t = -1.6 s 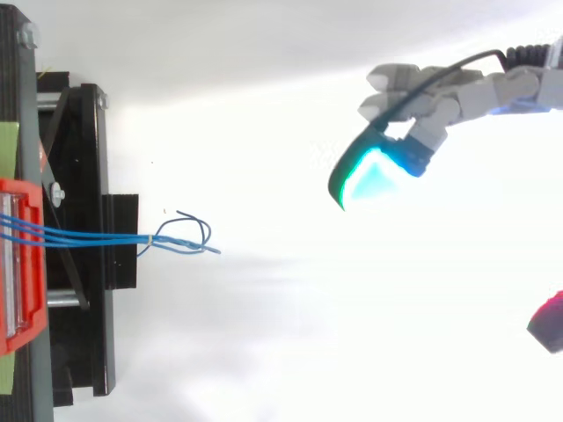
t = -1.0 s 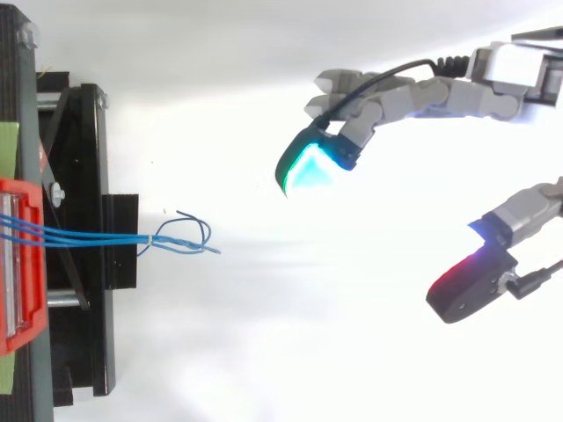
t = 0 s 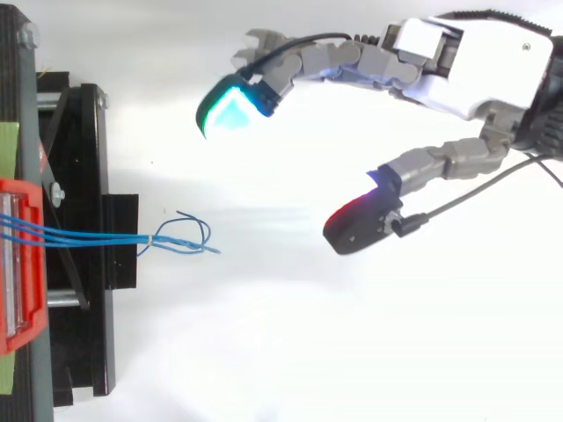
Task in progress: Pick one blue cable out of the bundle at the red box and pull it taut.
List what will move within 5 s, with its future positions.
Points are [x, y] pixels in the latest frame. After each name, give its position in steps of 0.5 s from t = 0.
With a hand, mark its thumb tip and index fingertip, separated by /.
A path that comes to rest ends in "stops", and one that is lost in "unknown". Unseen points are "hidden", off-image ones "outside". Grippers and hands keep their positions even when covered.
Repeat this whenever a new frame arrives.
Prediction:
blue cable bundle: [113, 239] [113, 239] [113, 239] [113, 239] [113, 239] [114, 240] [116, 239] [120, 240] [127, 241] [131, 240] [135, 238]
robot hand with glowing fingertips: [322, 235]/[210, 141] [285, 238]/[187, 147] [245, 252]/[162, 168] [192, 298]/[136, 239] [163, 299]/[126, 255] [159, 290]/[131, 262] [157, 282]/[140, 264] [165, 287]/[149, 265] [185, 304]/[161, 266] [180, 284]/[171, 266] [172, 277]/[171, 268]

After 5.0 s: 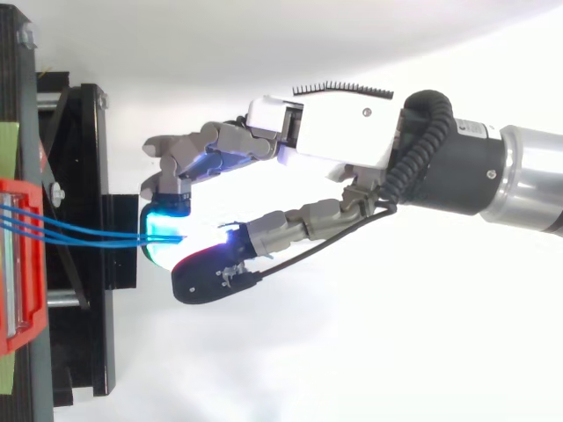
blue cable bundle: [135, 238] [139, 235] [143, 232] [147, 230] [148, 230] [147, 230] [148, 230] stops
robot hand with glowing fingertips: [172, 277]/[171, 268] [175, 271]/[174, 263] [177, 265]/[178, 257] [179, 262]/[180, 254] [188, 274]/[179, 254] [195, 283]/[178, 255] [178, 257]/[178, 253] [178, 258]/[179, 251] [181, 267]/[176, 251] [189, 279]/[176, 251] [179, 258]/[178, 249]

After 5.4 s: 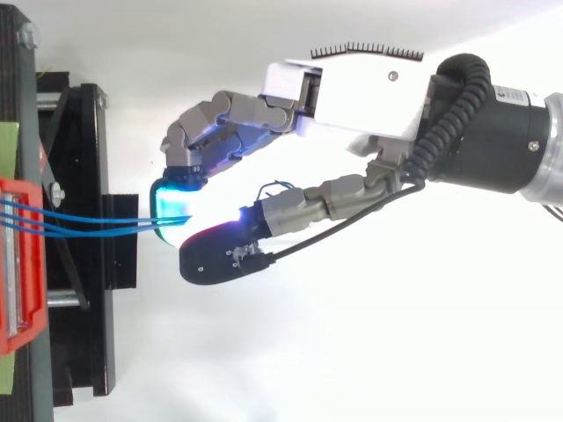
robot's hand: [209, 220] [218, 227] [219, 228] [224, 231] [225, 231] [227, 232] stops

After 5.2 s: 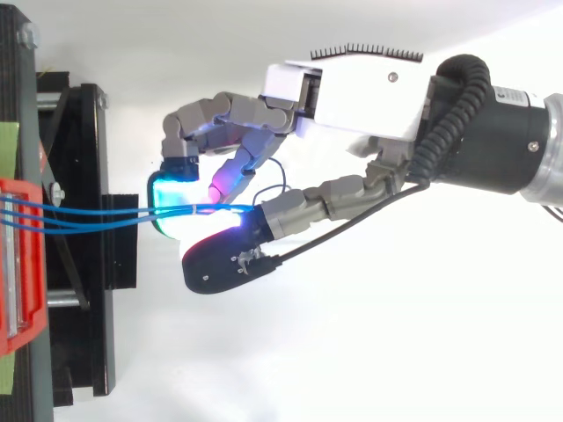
blue cable bundle: [148, 215] [148, 212] [148, 208] [148, 210] [148, 215] [148, 217] [148, 222] [148, 228] stops
robot hand with glowing fingertips: [182, 266]/[178, 239] [172, 245]/[178, 234] [172, 240]/[180, 229] [179, 249]/[180, 229] [172, 244]/[180, 229] [173, 243]/[181, 229] [173, 246]/[180, 236] [172, 250]/[179, 243] [172, 253]/[179, 250] [176, 259]/[180, 250] [181, 264]/[181, 250]

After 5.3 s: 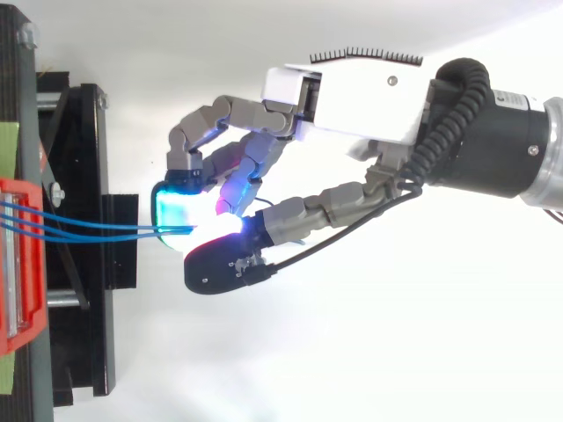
blue cable bundle: [150, 231] [150, 228] [151, 224] [152, 221] [152, 219] [153, 219] [153, 222] [152, 227] stops
robot hand with glowing fingertips: [184, 267]/[181, 250] [181, 263]/[180, 248] [178, 258]/[179, 245] [177, 256]/[179, 242] [175, 254]/[180, 241] [172, 251]/[182, 242] [172, 253]/[185, 244] [177, 260]/[186, 248] [188, 273]/[184, 249] [200, 290]/[181, 249] [184, 272]/[183, 250]

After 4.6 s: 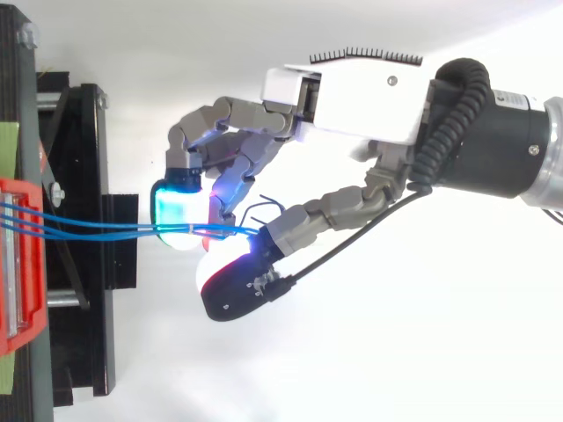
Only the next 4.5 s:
blue cable bundle: [149, 230] [150, 229] [150, 233] [151, 232] [151, 233] [151, 235] [151, 237] [151, 238] [151, 240] [153, 242]
robot hand with glowing fingertips: [201, 296]/[181, 249] [180, 266]/[183, 250] [190, 277]/[183, 251] [186, 282]/[181, 251] [180, 270]/[183, 251] [182, 273]/[180, 252] [183, 276]/[177, 253] [184, 278]/[175, 255] [196, 291]/[177, 257] [211, 306]/[181, 260]

